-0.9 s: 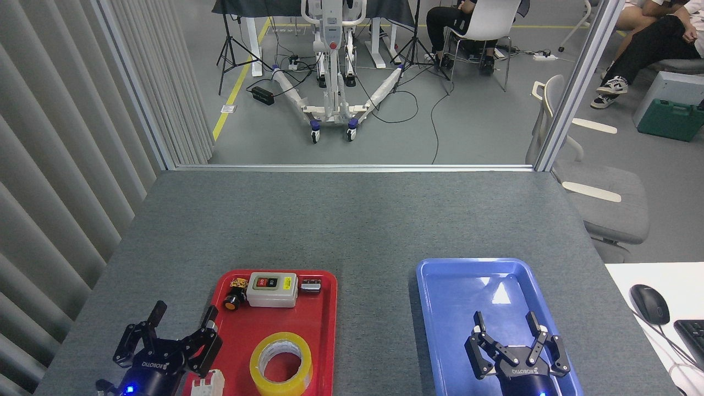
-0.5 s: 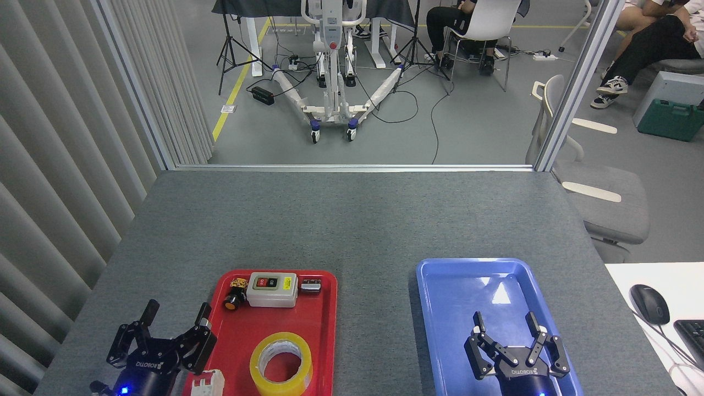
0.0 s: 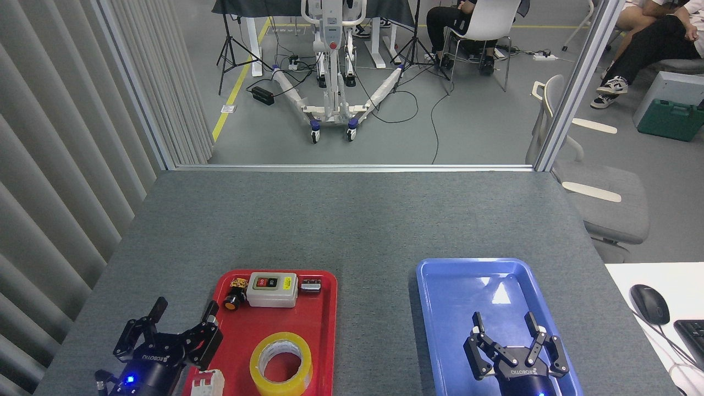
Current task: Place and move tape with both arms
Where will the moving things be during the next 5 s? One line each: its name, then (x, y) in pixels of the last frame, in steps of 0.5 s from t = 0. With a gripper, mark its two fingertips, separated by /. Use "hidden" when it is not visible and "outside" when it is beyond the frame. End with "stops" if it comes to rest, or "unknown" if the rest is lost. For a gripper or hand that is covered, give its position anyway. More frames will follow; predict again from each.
yellow tape roll: (280, 364) (280, 364) (280, 364) (279, 364) (285, 360) (343, 342) (375, 335) (380, 341) (385, 347) (409, 344) (471, 326)
robot's left gripper: (169, 297)/(217, 301) (231, 304)/(263, 336) (242, 319)/(273, 345) (251, 344)/(272, 359) (260, 357)/(260, 357) (342, 320)/(342, 320) (371, 322)/(371, 322) (378, 329)/(378, 329) (380, 332)/(383, 336) (335, 286)/(347, 295) (243, 277)/(275, 288)
robot's right gripper: (524, 314)/(476, 315) (524, 314)/(475, 316) (519, 314)/(470, 317) (515, 314)/(467, 318) (515, 313)/(467, 317) (508, 312)/(461, 320) (465, 336)/(431, 378) (413, 346)/(382, 395) (369, 371)/(369, 371) (376, 368)/(376, 368) (450, 321)/(450, 321)

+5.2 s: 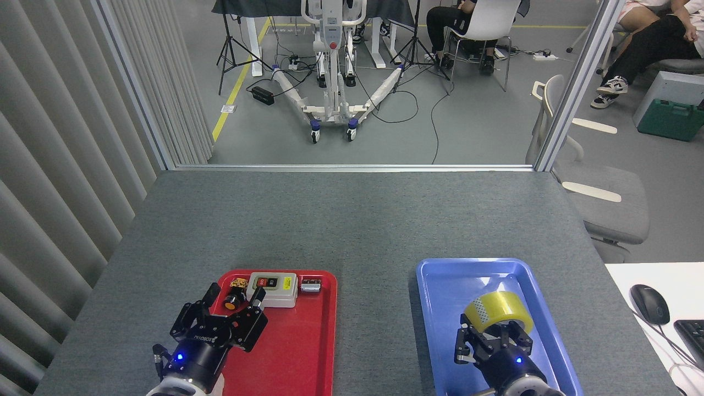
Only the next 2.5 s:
yellow tape roll: (498, 317) (509, 333) (479, 333) (474, 347) stops
robot's left gripper: (219, 283)/(260, 286) (203, 284)/(246, 283) (193, 276)/(238, 274) (190, 278)/(234, 277) (190, 281)/(233, 279) (195, 284)/(238, 283)
robot's right gripper: (469, 319)/(469, 319) (510, 335)/(471, 331) (520, 328)/(474, 323) (562, 297)/(511, 295) (572, 303)/(519, 301) (558, 304)/(507, 304)

